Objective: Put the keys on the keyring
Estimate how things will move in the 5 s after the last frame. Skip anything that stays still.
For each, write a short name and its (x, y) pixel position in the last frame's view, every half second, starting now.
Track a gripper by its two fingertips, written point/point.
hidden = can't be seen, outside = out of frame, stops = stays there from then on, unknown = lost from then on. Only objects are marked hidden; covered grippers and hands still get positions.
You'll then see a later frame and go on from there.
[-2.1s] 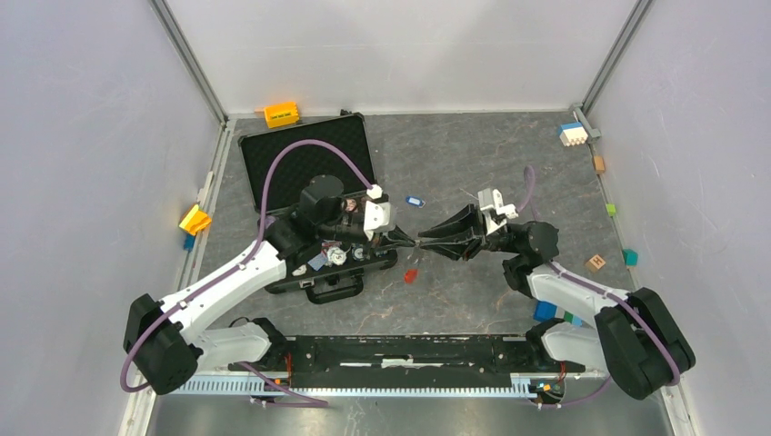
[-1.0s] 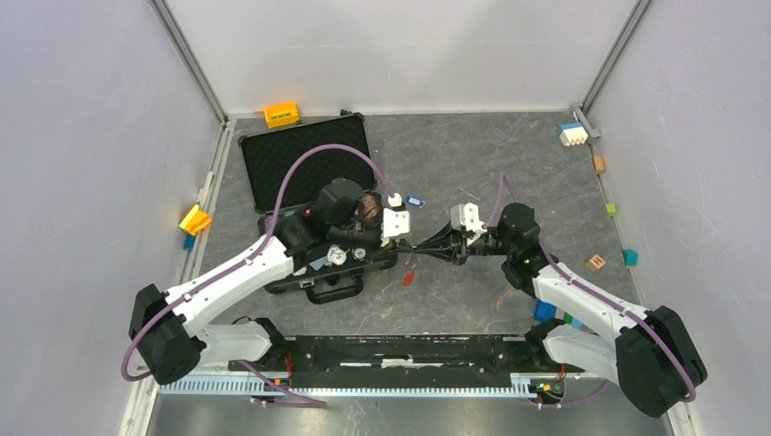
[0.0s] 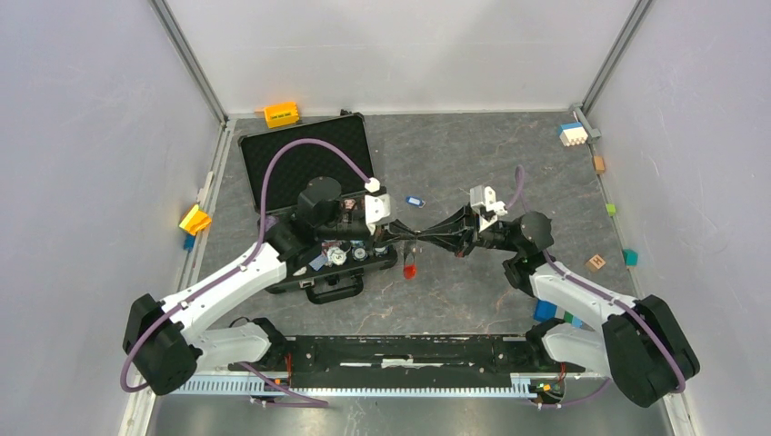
thin metal keyring: (416, 238) (410, 244) (410, 251) (413, 254) (416, 255) (418, 253) (418, 253) (417, 254) (416, 252) stops
robot's left gripper: (416, 236)/(416, 236) (409, 239)/(409, 239) (407, 247)/(407, 247) (406, 246)/(406, 246) (411, 258)/(411, 258) (411, 257)/(411, 257) (412, 254)/(412, 254) stops
robot's right gripper: (415, 235)/(415, 235) (416, 247)/(416, 235) (419, 256)/(418, 243) (421, 251)/(421, 239) (418, 255)/(417, 246) (418, 253)/(417, 241) (419, 256)/(418, 246) (416, 253)/(416, 251) (416, 248)/(416, 248) (415, 246)/(415, 246) (418, 249)/(418, 234)

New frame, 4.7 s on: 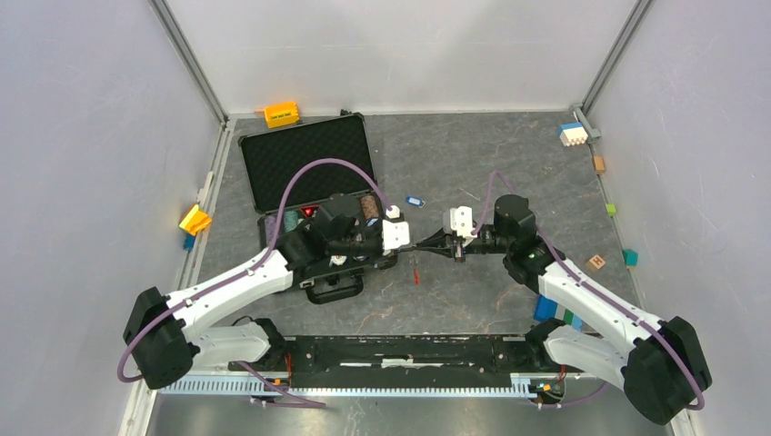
key with red tag: (416, 272) (408, 279) (400, 285) stops
thin metal keyring: (414, 251) (407, 256) (399, 262) stops
robot's left gripper: (414, 248)/(414, 248) (408, 251)/(408, 251) (402, 260)/(402, 260) (397, 266)/(397, 266) stops
robot's right gripper: (415, 246)/(415, 246) (427, 239)/(432, 214) (418, 202)/(427, 183) (417, 200)/(423, 183) (420, 204)/(423, 190) (423, 205)/(424, 199) (432, 208)/(432, 208) (436, 217)/(438, 206) (433, 214)/(434, 203) (432, 212)/(433, 207) (433, 210)/(433, 210)

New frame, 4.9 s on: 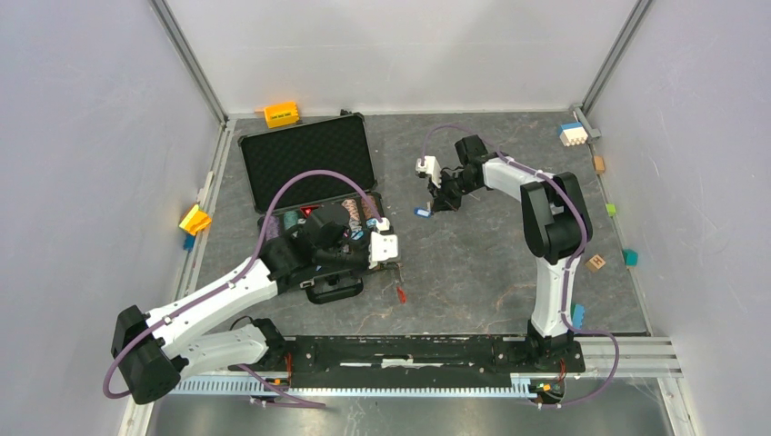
key with blue tag: (423, 212) (429, 216) (443, 242) stops
robot's right gripper: (433, 210)/(433, 210) (436, 211)/(436, 211) (446, 226)/(446, 226) (453, 243)/(454, 233) (442, 244)/(441, 229) (438, 242)/(437, 231) (437, 240)/(436, 232) (441, 235)/(440, 229) stops

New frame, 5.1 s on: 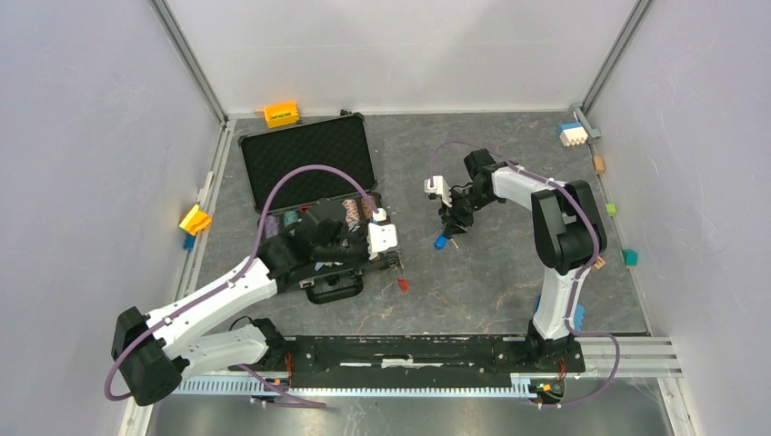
key with red tag: (402, 281) (402, 281) (402, 281) (402, 281) (402, 281) (402, 281) (405, 280) (411, 276) (417, 267) (416, 260) (417, 259)
key with blue tag: (443, 242) (445, 244) (447, 247) (448, 249) (448, 249) (448, 249) (444, 240) (433, 240) (423, 243) stops
thin metal keyring: (398, 260) (398, 260) (398, 260) (398, 260) (398, 260) (398, 260) (401, 258) (409, 253) (418, 245) (419, 239) (419, 237)
robot's left gripper: (397, 254)/(397, 254) (397, 254)/(397, 254) (397, 254)/(397, 254) (397, 254)/(397, 254) (397, 254)/(397, 254) (397, 254)/(397, 254) (398, 256)/(398, 256) (412, 247)/(412, 247) (415, 239)/(415, 239) stops
robot's right gripper: (444, 235)/(443, 224) (444, 237)/(443, 229) (443, 237)/(443, 234) (442, 241)/(442, 238) (443, 241)/(443, 240) (443, 240)/(443, 240) (443, 227)/(443, 227) (438, 235)/(438, 235) (425, 239)/(425, 239) stops

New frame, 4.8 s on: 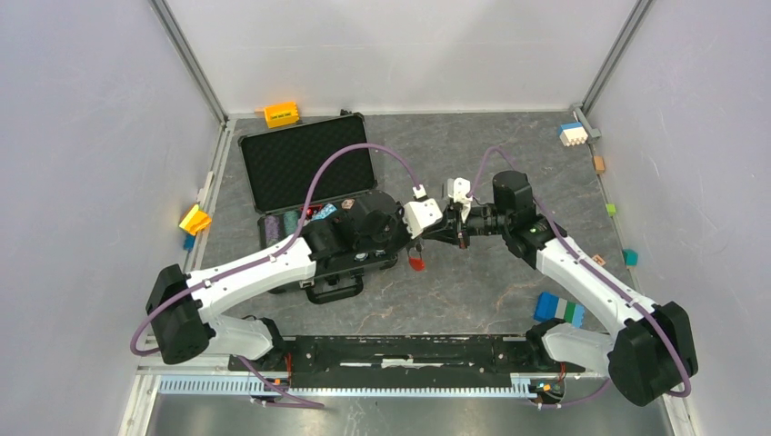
key with red tag: (416, 259) (420, 259) (417, 259) (424, 257) (422, 262) (420, 268) (419, 277) (412, 279) (415, 285) stops
key with blue tag: (420, 240) (422, 242) (420, 242) (422, 242) (422, 247) (421, 252) (420, 262) (415, 265) (419, 273) stops
thin metal keyring: (419, 237) (419, 237) (419, 237) (420, 237) (420, 242) (420, 248) (419, 254) (415, 256) (418, 262) stops
robot's left gripper: (417, 235)/(417, 235) (417, 235)/(417, 235) (417, 235)/(417, 235) (417, 235)/(417, 235) (418, 235)/(418, 235) (417, 245)/(417, 245) (419, 257)/(419, 257) stops
robot's right gripper: (422, 234)/(422, 234) (422, 234)/(422, 234) (421, 233)/(421, 233) (423, 231)/(423, 231) (424, 231)/(424, 231) (424, 239)/(424, 239) (428, 249)/(428, 238) (432, 253)/(431, 243) (423, 258)/(422, 249) stops

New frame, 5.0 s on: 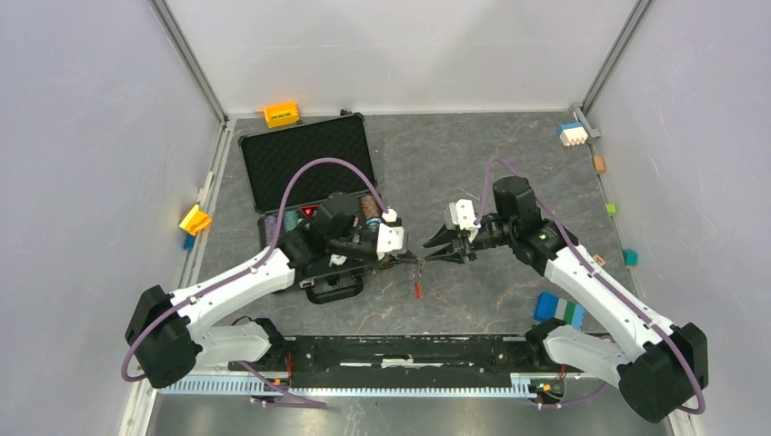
robot's left gripper: (418, 261)/(418, 261) (418, 259)/(418, 259) (419, 255)/(419, 255) (419, 255)/(419, 255) (418, 252)/(418, 258) (414, 248)/(414, 259) (414, 246)/(413, 256) (415, 248)/(415, 255) stops

